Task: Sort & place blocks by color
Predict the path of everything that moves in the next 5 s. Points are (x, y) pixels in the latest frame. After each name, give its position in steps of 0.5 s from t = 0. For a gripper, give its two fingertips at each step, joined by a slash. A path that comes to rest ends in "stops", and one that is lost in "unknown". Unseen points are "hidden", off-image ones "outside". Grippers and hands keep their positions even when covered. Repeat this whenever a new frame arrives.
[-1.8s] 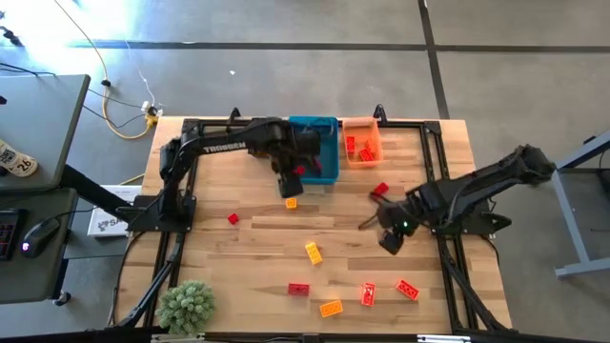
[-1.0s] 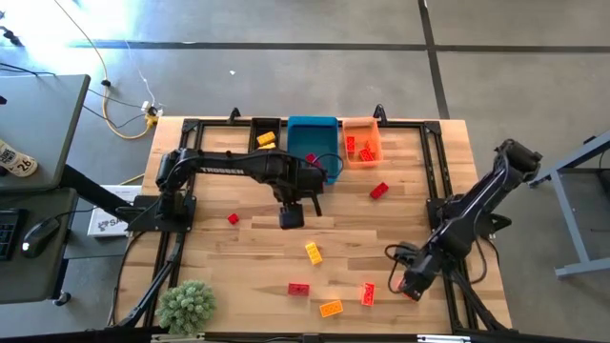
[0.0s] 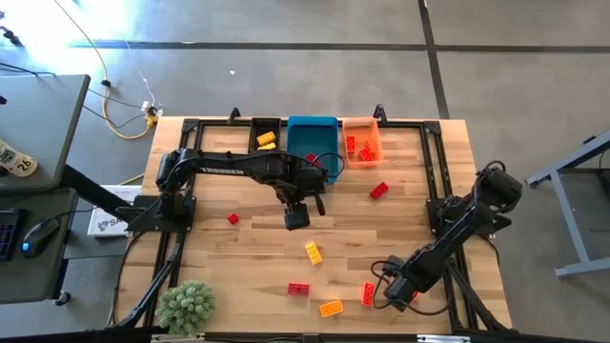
orange-red rectangular brick: (407, 290) (407, 290) (364, 263) (358, 206) (358, 166) (358, 149) stops
robot's left gripper: (297, 198)/(300, 211) (298, 196)/(300, 210) (299, 193)/(301, 206) (299, 186)/(302, 199) (300, 186)/(304, 198) (285, 186)/(292, 197) (267, 200)/(275, 211) (252, 208)/(259, 219) (236, 210)/(245, 219) (229, 213)/(238, 221) (227, 217)/(235, 225)
robot's right gripper: (403, 294)/(411, 283) (402, 291)/(406, 286) (366, 262)/(370, 258) (352, 213)/(356, 209) (350, 171)/(354, 166) (352, 155)/(355, 149) (359, 148)/(362, 143) (358, 147)/(363, 139) (358, 145)/(364, 138) (355, 150)/(360, 143) (351, 155)/(357, 148)

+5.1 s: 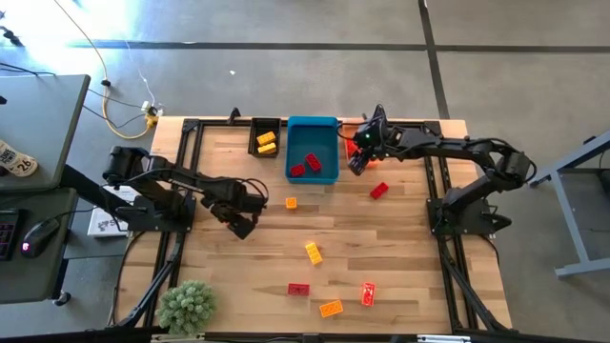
robot's left gripper: (225, 220)/(231, 225) (231, 222)/(232, 223) (223, 220)/(227, 223) (224, 216)/(227, 222) (228, 216)/(230, 222) (237, 216)/(238, 223) (239, 215)/(239, 222) (241, 211)/(240, 219) (242, 216)/(240, 223) (246, 211)/(244, 218) (246, 217)/(243, 224)

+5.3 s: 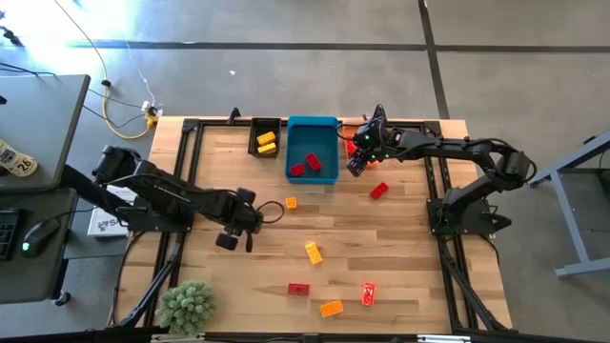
robot's left gripper: (246, 218)/(243, 225) (248, 218)/(245, 225) (249, 217)/(248, 221) (274, 196)/(274, 201) (297, 165)/(299, 169) (298, 158)/(300, 161) (297, 159)/(300, 164) (300, 151)/(304, 160) (289, 143)/(292, 154) (263, 134)/(266, 145) (249, 138)/(253, 149)
robot's right gripper: (350, 158)/(356, 151) (350, 158)/(355, 151) (349, 159)/(355, 153) (343, 151)/(348, 144) (343, 139)/(348, 131) (335, 158)/(342, 153) (329, 184)/(336, 180) (318, 211)/(326, 208) (299, 223)/(305, 218) (298, 225)/(303, 217) (308, 235)/(315, 228)

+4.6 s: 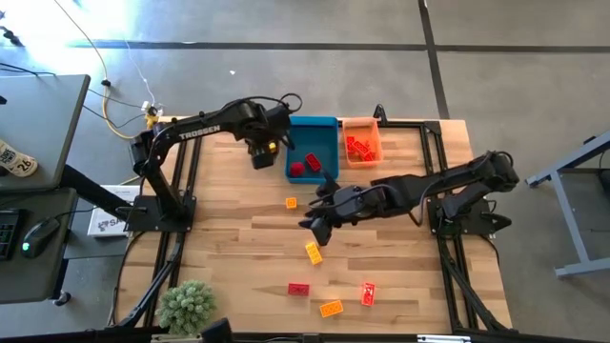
robot's left gripper: (257, 136)/(260, 147) (249, 139)/(253, 150) (249, 139)/(254, 150) (249, 139)/(254, 150) (250, 139)/(255, 149) (253, 144)/(257, 155) (255, 143)/(257, 154) (251, 137)/(255, 146) (263, 144)/(267, 151) (276, 152)/(280, 154) (279, 159)/(284, 159)
robot's right gripper: (300, 222)/(305, 214) (310, 240)/(318, 232) (315, 254)/(323, 247) (310, 255)/(320, 246) (310, 259)/(321, 250) (312, 251)/(317, 247) (305, 223)/(310, 219) (312, 201)/(317, 196) (308, 177)/(310, 171) (304, 169)/(304, 162) (293, 164)/(293, 157)

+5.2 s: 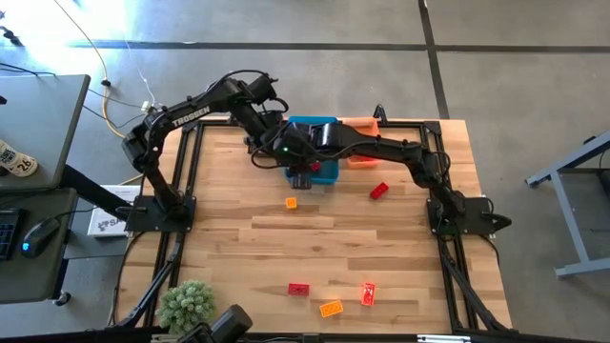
robot's left gripper: (277, 159)/(283, 159) (282, 158)/(286, 158) (284, 157)/(286, 158) (282, 152)/(284, 153) (261, 126)/(265, 129) (265, 125)/(269, 127) (265, 121)/(271, 126) (268, 122)/(275, 128) (268, 114)/(275, 121) (270, 121)/(277, 129) (271, 122)/(278, 130)
robot's right gripper: (292, 162)/(292, 155) (290, 159)/(291, 151) (288, 159)/(290, 152) (293, 160)/(299, 146) (298, 163)/(307, 150) (297, 166)/(307, 153) (298, 191)/(308, 178) (312, 202)/(323, 188) (316, 199)/(322, 183) (351, 189)/(356, 173) (373, 182)/(384, 171)

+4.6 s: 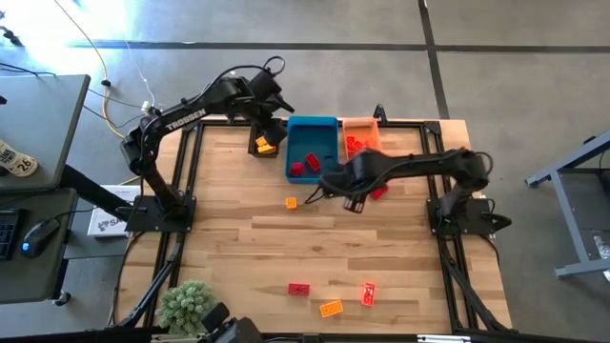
dark red rectangular brick: (379, 191) (379, 191) (379, 191) (379, 191) (379, 191) hidden hidden hidden hidden (325, 166) (314, 159)
robot's right gripper: (357, 187)/(363, 171) (376, 181)/(389, 172) (378, 189)/(389, 179) (377, 194)/(376, 179) (383, 196)/(378, 183) (380, 199)/(375, 187) (382, 201)/(378, 191) (378, 199)/(377, 193) (364, 201)/(365, 195) (332, 182)/(334, 176) (311, 161)/(315, 156)

